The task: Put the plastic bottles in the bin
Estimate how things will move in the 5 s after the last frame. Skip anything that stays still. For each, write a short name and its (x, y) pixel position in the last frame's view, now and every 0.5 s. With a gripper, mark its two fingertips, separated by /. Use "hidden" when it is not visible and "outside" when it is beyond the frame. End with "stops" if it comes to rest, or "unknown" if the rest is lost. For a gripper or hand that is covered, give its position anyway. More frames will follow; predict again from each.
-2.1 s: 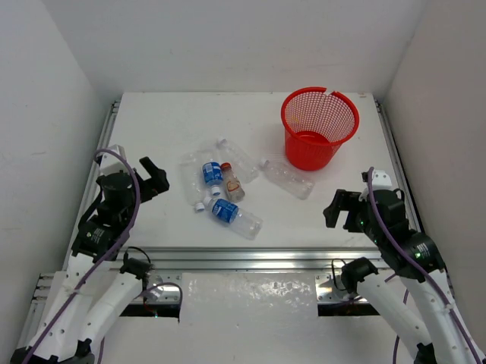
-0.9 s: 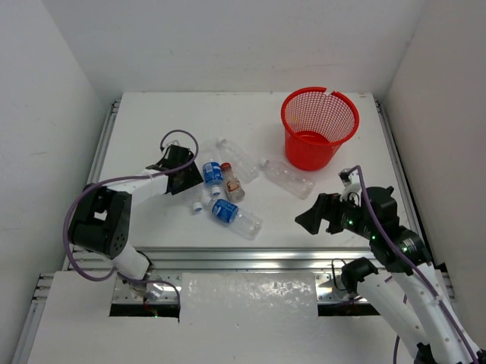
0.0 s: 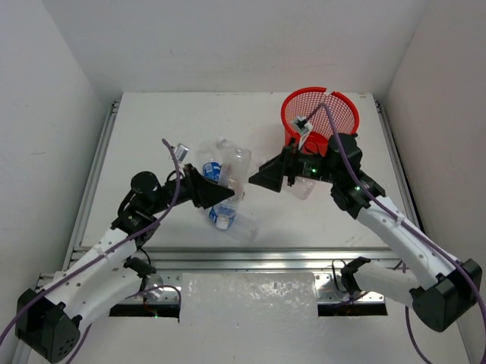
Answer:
clear plastic bottle: (231, 184) (256, 174) (320, 104) (325, 126) (321, 130) (319, 130) stops
blue-label plastic bottle: (230, 221) (225, 230) (219, 240) (211, 252) (213, 258) (213, 258) (213, 258) (213, 258) (221, 259) (226, 255) (236, 216)
robot's left gripper: (230, 188)/(234, 192) (233, 177)/(244, 185) (177, 200)/(200, 188) (184, 228)/(206, 213) (192, 246)/(214, 232) (204, 228)/(232, 228) (193, 254)/(216, 237) (187, 270)/(206, 248) (196, 257)/(209, 240) (201, 247)/(207, 240) (214, 191)/(223, 186)
robot's right gripper: (249, 179)/(258, 170) (237, 171)/(244, 166) (331, 74)/(346, 77) (320, 85)/(348, 90) (297, 105)/(327, 107) (282, 136)/(310, 132) (288, 143)/(315, 137) (282, 151)/(307, 144) (278, 155)/(302, 148) (273, 158)/(295, 151) (247, 208)/(256, 196)

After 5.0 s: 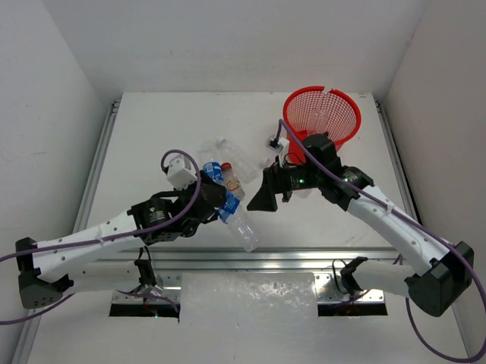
blue-label plastic bottle: (236, 217) (244, 200) (250, 187) (310, 111) (329, 96) (312, 123) stops
blue-label plastic bottle: (211, 168) (211, 168) (211, 168) (211, 168) (211, 168) (211, 168) (211, 168) (211, 169) (197, 176) (218, 177) (233, 184)
robot's left gripper: (214, 193)/(222, 189) (220, 172)/(230, 169) (212, 164)/(240, 153) (183, 160)/(212, 146) (195, 176)/(224, 168) (193, 173)/(221, 164) (190, 176)/(215, 166) (199, 170)/(221, 162) (195, 175)/(199, 174) (221, 178)/(227, 179) (236, 186)/(238, 192)
robot's right gripper: (248, 206)/(258, 194) (233, 217)/(241, 203) (238, 203)/(244, 196) (297, 122)/(308, 121) (321, 102)/(333, 103) (314, 106)/(340, 107) (287, 116)/(314, 112) (276, 176)/(299, 169) (264, 184)/(286, 175) (240, 180)/(252, 171) (226, 178)/(232, 170)

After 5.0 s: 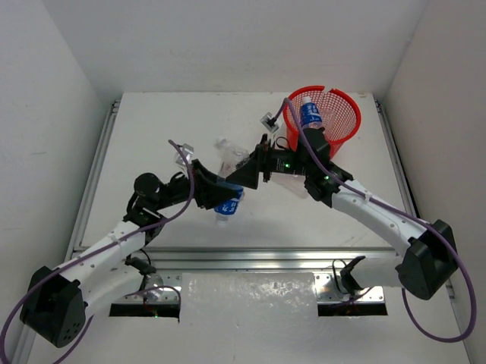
blue-label plastic bottle: (231, 186) (291, 137) (340, 94) (320, 126) (321, 131) (318, 130) (315, 126) stops
small red-capped bottle: (232, 183) (232, 183) (232, 183) (232, 183) (232, 183) (232, 183) (232, 183) (231, 184) (217, 190) (239, 171) (269, 146)
clear plastic bottle: (289, 177) (289, 177) (289, 177) (289, 177) (289, 177) (289, 177) (289, 177) (288, 177) (286, 178) (280, 179) (277, 179)
robot's left gripper: (236, 186)/(237, 192) (196, 160)/(219, 156) (177, 185)/(203, 180) (181, 187)/(206, 183) (210, 196)/(234, 191) (215, 191)/(239, 185) (214, 194)/(237, 188) (223, 189)/(243, 184) (218, 200)/(224, 198) (244, 180)/(247, 183) (249, 180)/(254, 194)
robot's right gripper: (227, 179)/(233, 169) (291, 123)/(300, 124) (344, 79)/(357, 84) (308, 105)/(333, 111) (328, 86)/(357, 93) (335, 126)/(335, 126) (321, 123)/(336, 127) (321, 111)/(348, 116) (275, 139)/(295, 134) (242, 187)/(247, 175) (242, 172)/(244, 167)

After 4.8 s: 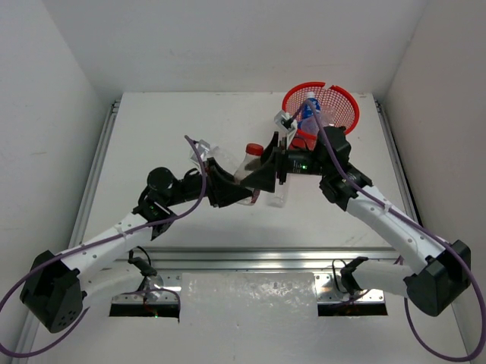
small red-capped bottle: (250, 174) (294, 109) (327, 94) (333, 113) (328, 121) (329, 121) (329, 121) (329, 121) (329, 121) (329, 121) hidden
clear plastic bottle: (235, 165) (234, 165) (234, 166) (234, 166) (233, 166) (229, 163) (224, 162) (233, 169) (286, 119) (313, 82) (308, 90)
robot's left gripper: (251, 187)/(252, 191) (225, 160)/(245, 161) (197, 194)/(220, 190) (197, 199)/(220, 194) (211, 181)/(234, 170) (229, 178)/(249, 165) (220, 189)/(227, 185) (239, 186)/(242, 191) (222, 164)/(241, 165) (189, 191)/(213, 191) (189, 193)/(212, 195)
robot's right gripper: (241, 181)/(244, 169) (263, 126)/(271, 123) (328, 77)/(339, 77) (332, 94)/(361, 94) (335, 94)/(366, 100) (321, 127)/(349, 131) (271, 151)/(288, 145) (226, 171)/(238, 159) (256, 132)/(265, 129) (317, 56)/(330, 58) (302, 74)/(314, 75)

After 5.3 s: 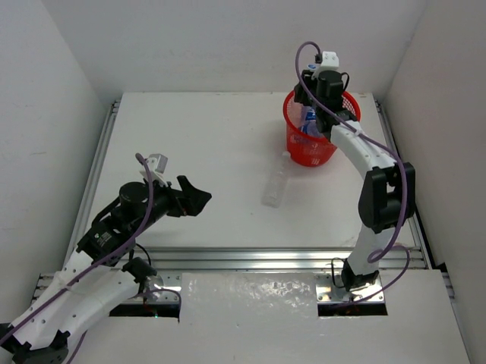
clear plastic bottle: (303, 99) (300, 112) (298, 119) (298, 124) (298, 123) (298, 123) (298, 122) stops
clear plastic bottle: (276, 180) (277, 180) (278, 180) (281, 180) (278, 181) (273, 180) (251, 175) (269, 174) (338, 85) (343, 103) (337, 116)
robot's left gripper: (189, 193)/(212, 194) (190, 194)/(213, 196) (191, 195)/(213, 196) (212, 200)/(235, 197) (266, 176)/(291, 173) (267, 193)/(274, 193) (253, 186)/(257, 193) (262, 185)/(269, 205) (203, 189)/(228, 192) (198, 196)/(223, 202) (199, 198)/(224, 204)
robot's right gripper: (298, 87)/(309, 87) (295, 102)/(306, 102) (289, 95)/(314, 95) (304, 77)/(333, 79) (327, 138)/(358, 139) (311, 155)/(338, 153) (258, 184)/(267, 172) (255, 173)/(261, 163) (339, 60)/(358, 64) (340, 83)/(358, 85) (326, 100)/(348, 103)

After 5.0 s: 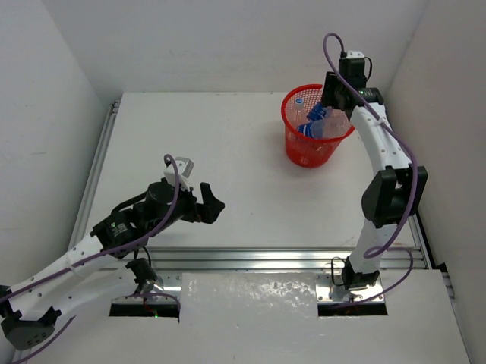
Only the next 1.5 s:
robot's left gripper: (199, 198)/(224, 204) (199, 198)/(224, 204) (167, 185)/(197, 178) (144, 179)/(173, 168)
robot's right gripper: (328, 100)/(347, 102) (329, 80)/(358, 84) (316, 131)/(348, 130) (339, 199)/(369, 198)

